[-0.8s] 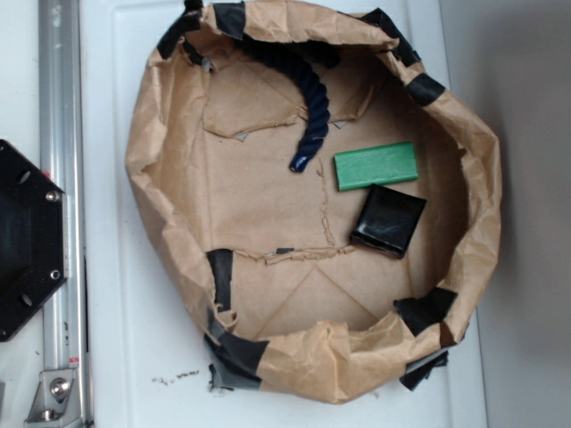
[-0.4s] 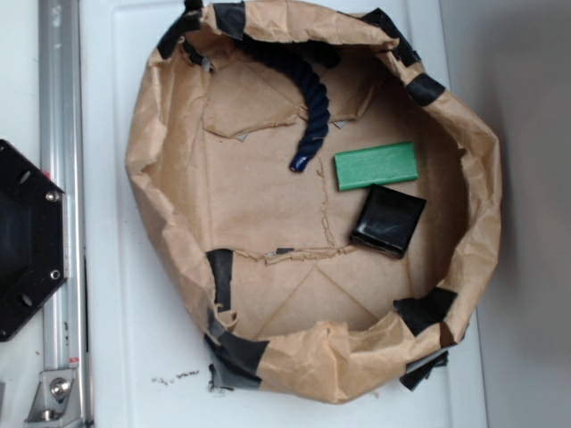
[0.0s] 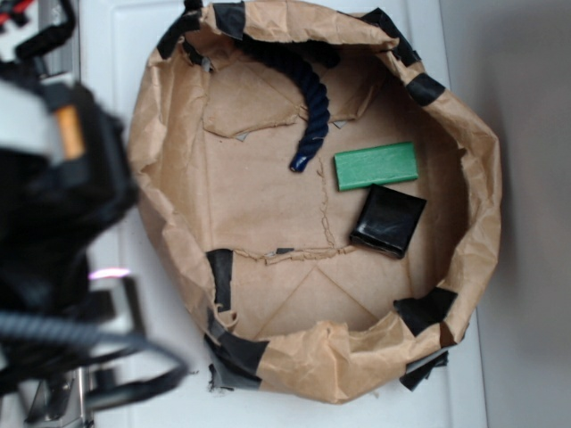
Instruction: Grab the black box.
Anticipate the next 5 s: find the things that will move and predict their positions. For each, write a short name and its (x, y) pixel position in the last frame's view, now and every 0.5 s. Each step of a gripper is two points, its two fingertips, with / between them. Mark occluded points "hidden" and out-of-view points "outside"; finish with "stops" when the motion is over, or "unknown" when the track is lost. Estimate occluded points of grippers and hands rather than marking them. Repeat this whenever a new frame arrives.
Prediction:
black robot gripper: (96, 379)/(129, 321) (221, 351)/(254, 310) (296, 333)/(328, 303) (308, 325)/(339, 295) (367, 280)/(391, 252) (393, 254)/(414, 226) (393, 251)/(412, 224) (390, 250)/(408, 222) (393, 244)/(410, 213) (418, 257)/(425, 216) (448, 287)/(437, 241)

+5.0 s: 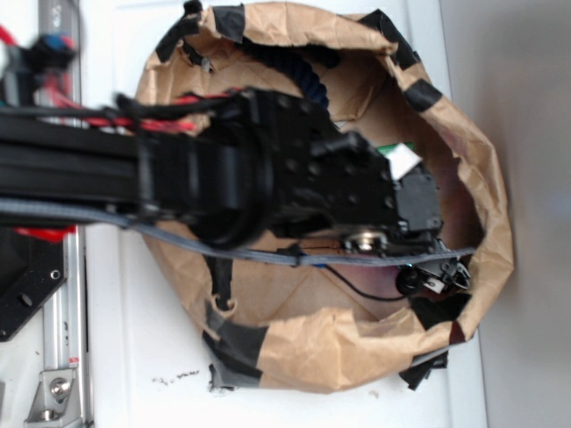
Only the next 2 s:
black robot gripper: (448, 287)/(437, 241) (449, 286)/(437, 242) (428, 281)/(420, 239) (373, 269)/(377, 228) (318, 257)/(334, 218)

